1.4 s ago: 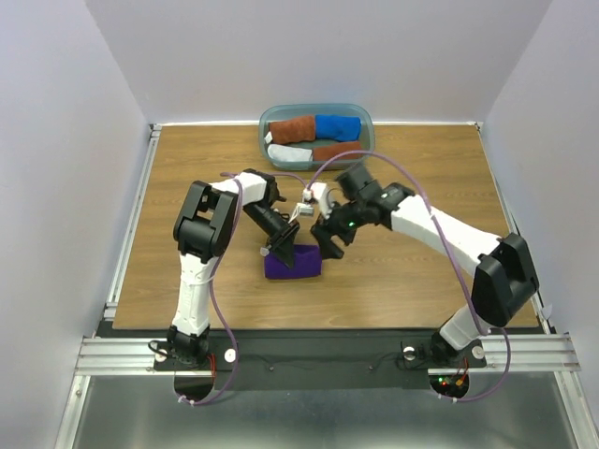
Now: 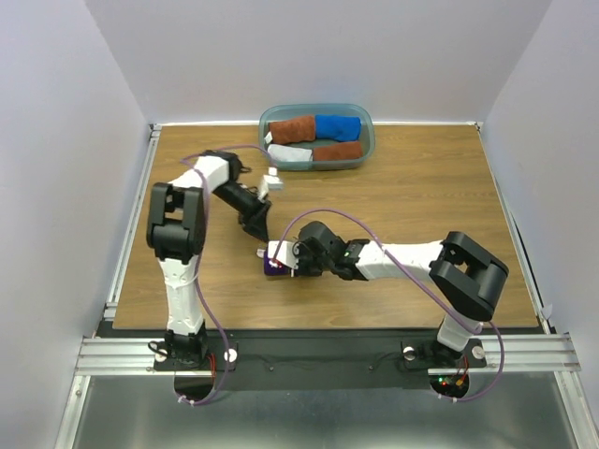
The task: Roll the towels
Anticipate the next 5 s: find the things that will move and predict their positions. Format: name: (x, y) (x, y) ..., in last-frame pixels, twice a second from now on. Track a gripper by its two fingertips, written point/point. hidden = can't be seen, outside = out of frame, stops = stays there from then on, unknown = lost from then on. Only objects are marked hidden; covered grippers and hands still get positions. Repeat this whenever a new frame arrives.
purple towel: (292, 260) (294, 256) (296, 255) (299, 261) (298, 264) (294, 270) (302, 151) (305, 120) (310, 127) (312, 135) (312, 137)
robot's left gripper: (268, 234)/(270, 242) (225, 200)/(235, 225) (283, 248)/(280, 278) (295, 255)/(291, 276) (297, 261)/(295, 272) (294, 264)/(292, 277) (300, 128)/(304, 141) (298, 111)/(302, 121) (309, 128)/(311, 138) (310, 134)/(311, 144) (311, 133)/(311, 146)
robot's right gripper: (299, 268)/(299, 260) (299, 263)/(300, 256) (300, 261)/(301, 257) (302, 270)/(303, 268) (303, 271)/(304, 270) (344, 225)/(352, 222) (372, 219)/(380, 215) (373, 232)/(381, 229) stops

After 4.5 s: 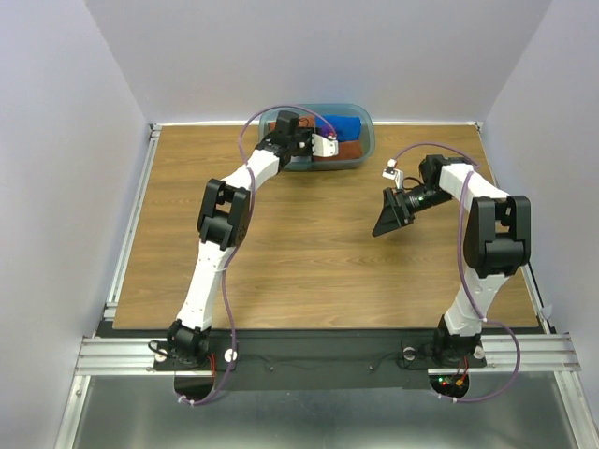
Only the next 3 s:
robot's left gripper: (310, 134)/(311, 144) (311, 134)/(311, 145) (308, 130)/(308, 152) (311, 125)/(312, 142) (319, 99)/(319, 99) (324, 136)/(324, 136) (317, 141)/(321, 144)

